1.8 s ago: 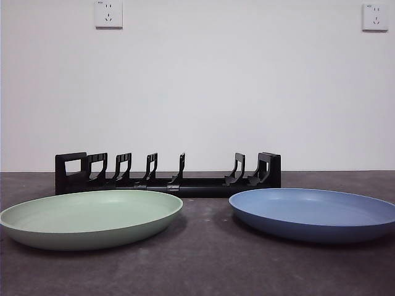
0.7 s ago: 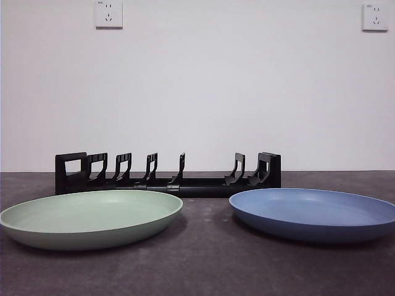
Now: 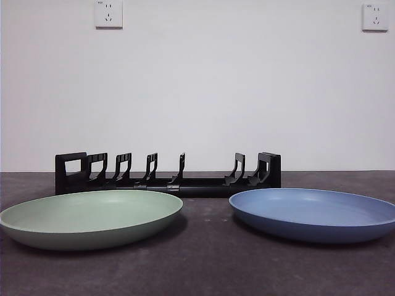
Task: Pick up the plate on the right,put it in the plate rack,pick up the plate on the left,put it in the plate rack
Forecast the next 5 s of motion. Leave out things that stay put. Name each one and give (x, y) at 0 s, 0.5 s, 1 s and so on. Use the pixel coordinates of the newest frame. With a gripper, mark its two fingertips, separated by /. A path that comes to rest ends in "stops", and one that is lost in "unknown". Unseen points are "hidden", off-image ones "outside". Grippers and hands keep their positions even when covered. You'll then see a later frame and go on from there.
blue plate: (315, 215) (315, 215) (315, 215) (315, 215) (315, 215) (315, 215) (311, 211) (279, 112) (242, 57) (230, 51) (212, 48)
left gripper: outside outside outside outside outside (82, 11)/(86, 4) (82, 13)/(86, 6) (103, 34)/(115, 24) (143, 51)/(149, 43) (146, 64)/(151, 35) (148, 70)/(149, 44)
right gripper: outside outside outside outside (357, 164)/(394, 175) (356, 209)/(394, 216) (373, 210)/(382, 214) (339, 109)/(346, 113) (309, 54)/(316, 60) (298, 53)/(306, 61) (272, 41)/(284, 68)

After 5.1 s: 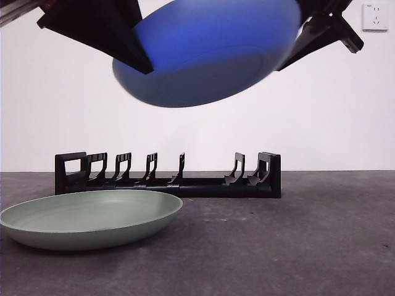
blue plate: (207, 48) (173, 54) (130, 53) (111, 89) (109, 125) (112, 139) stops
left gripper: (149, 72)/(148, 49) (155, 59)/(149, 49) (128, 46)/(123, 40) (117, 79)/(111, 75) (115, 118)/(110, 113) (115, 128)/(105, 127) (81, 63)/(87, 60) outside outside outside outside
right gripper: (262, 37)/(276, 70) outside outside outside outside outside (290, 0)/(310, 31) (213, 86)/(246, 111) (161, 171)/(205, 187) (157, 202)/(199, 213) (169, 212)/(180, 215)

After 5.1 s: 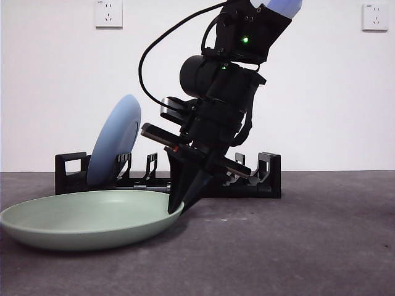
green plate: (91, 220) (99, 185) (166, 100) (188, 46) (194, 32) (197, 31) (196, 45) (194, 26) (173, 51) (172, 107) (170, 134)
left gripper: outside outside (46, 31)/(59, 0) (77, 62)/(118, 14) (109, 66)/(138, 27) (121, 55)/(131, 33) (135, 53)/(138, 34) (189, 11)/(182, 5) (183, 40)/(176, 37) (181, 102)/(176, 99) (180, 138)/(174, 133)
right gripper: (170, 213)/(178, 215) (178, 167)/(185, 170) (239, 91)/(246, 94) (263, 49)/(271, 55) (268, 43)/(276, 50) (258, 25)/(271, 63) (245, 11)/(262, 58) outside outside outside outside

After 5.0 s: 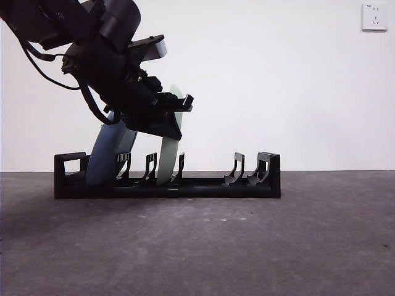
green plate: (170, 134) (167, 136) (176, 144) stops
left gripper: (180, 138)/(175, 133) (175, 143)/(170, 136) (179, 145)/(166, 138) (168, 82)/(156, 81) outside outside outside outside outside outside outside

